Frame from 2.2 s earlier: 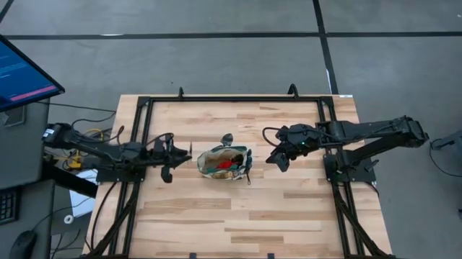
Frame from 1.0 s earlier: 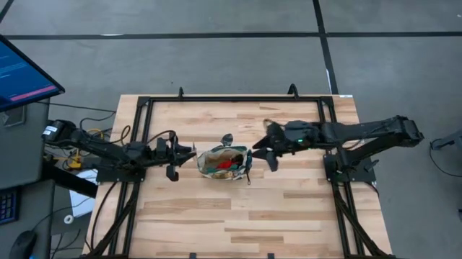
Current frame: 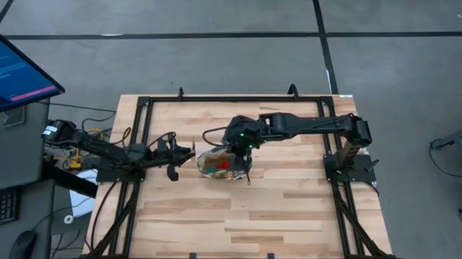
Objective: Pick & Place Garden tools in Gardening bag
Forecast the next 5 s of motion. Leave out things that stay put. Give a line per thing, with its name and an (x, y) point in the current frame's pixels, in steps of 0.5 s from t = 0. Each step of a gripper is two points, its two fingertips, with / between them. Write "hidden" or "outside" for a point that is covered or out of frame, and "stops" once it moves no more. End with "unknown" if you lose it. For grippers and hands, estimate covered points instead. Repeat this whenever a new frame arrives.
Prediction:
narrow metal garden trowel: (193, 150) (200, 148) (203, 156) (202, 157) (202, 157) (202, 157) (202, 157) (202, 158) (202, 161) (200, 164) (198, 166)
left gripper: (196, 154)/(192, 149) (201, 151)/(198, 147) (204, 160)/(201, 156) (203, 160)/(200, 156) (203, 160)/(200, 155) (203, 160)/(200, 155) (203, 161)/(200, 155) (202, 163)/(200, 155) (202, 163)/(201, 154) (192, 156)/(190, 149) (176, 141)/(172, 139)
right gripper: (227, 153)/(221, 142) (227, 153)/(221, 142) (230, 155)/(220, 145) (216, 155)/(213, 146) (206, 155)/(207, 148) (205, 155)/(203, 148) (204, 156)/(200, 151) (202, 158)/(200, 155) (201, 158)/(199, 155) (200, 160)/(199, 157) (197, 160)/(197, 158)

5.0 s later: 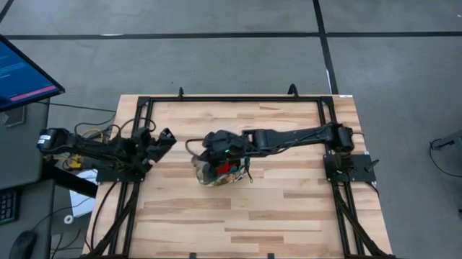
right gripper: (197, 160)/(197, 158) (196, 155)/(196, 153) (201, 163)/(201, 160) (201, 165)/(201, 162) (201, 167)/(201, 164) (201, 168)/(200, 165) (200, 168)/(199, 165) (201, 160)/(197, 154) (202, 161)/(198, 155) (203, 165)/(200, 160) (211, 163)/(209, 158)

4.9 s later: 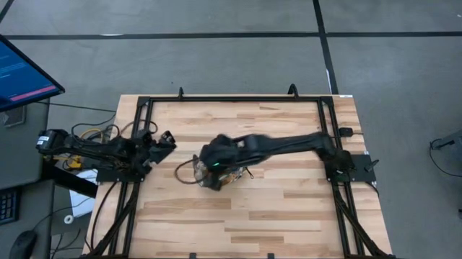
left gripper: (177, 147)/(174, 143) (184, 149)/(182, 146) (190, 150)/(188, 149) (192, 149)/(191, 148) (194, 149)/(193, 147) (192, 153)/(192, 151) (185, 165)/(184, 163) (180, 172)/(179, 170) stops
right gripper: (204, 168)/(201, 163) (240, 142)/(239, 139) (270, 123)/(270, 121) (277, 132)/(277, 130) (284, 140)/(284, 139) (288, 147)/(288, 145) (285, 150)/(286, 149) stops

